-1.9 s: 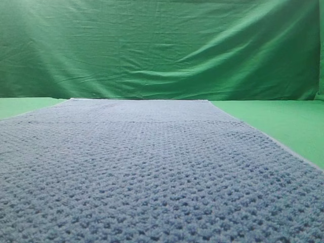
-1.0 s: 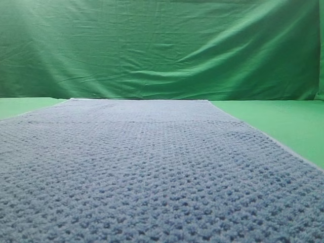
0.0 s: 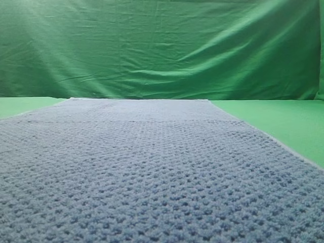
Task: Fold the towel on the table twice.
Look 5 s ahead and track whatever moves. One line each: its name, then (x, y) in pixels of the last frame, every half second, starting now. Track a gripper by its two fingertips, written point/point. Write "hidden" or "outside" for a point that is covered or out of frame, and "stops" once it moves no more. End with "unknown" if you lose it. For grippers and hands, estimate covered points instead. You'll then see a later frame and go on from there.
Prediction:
blue knitted towel: (154, 172) (154, 172) (154, 172) (154, 172) (154, 172) (154, 172) (154, 172) (154, 172) (154, 172) (154, 172) (156, 164)
left gripper: outside outside outside outside outside outside outside (0, 103)/(22, 101) (1, 111)/(16, 110) (1, 119)/(9, 118) (15, 96)/(21, 95)
right gripper: outside outside outside outside outside (264, 48)/(273, 49) (218, 97)/(241, 98) (203, 110)/(249, 112) (209, 115)/(237, 116) (216, 120)/(226, 121) (216, 84)/(222, 83)

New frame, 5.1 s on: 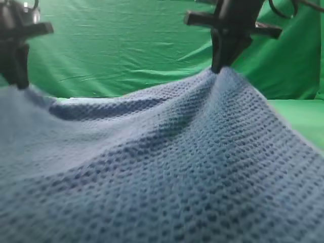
blue knitted towel: (156, 161) (128, 60) (142, 54) (143, 56) (145, 57) (150, 68) (155, 81) (159, 94) (159, 102) (156, 110) (155, 112)
left gripper: (19, 89)/(25, 88) outside outside outside outside outside outside outside (13, 62)/(19, 61) (44, 78)/(52, 75) (36, 87)/(61, 77)
right gripper: (215, 72)/(222, 71) outside outside outside outside outside outside outside (266, 63)/(275, 63) (247, 85)/(254, 85) (236, 88)/(257, 89)

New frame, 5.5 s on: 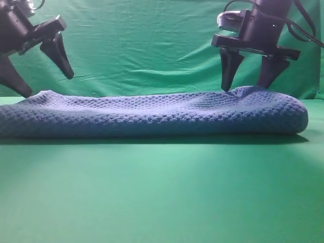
right gripper: (225, 91)/(260, 93) (246, 5)/(260, 8) outside outside outside outside outside outside outside outside outside

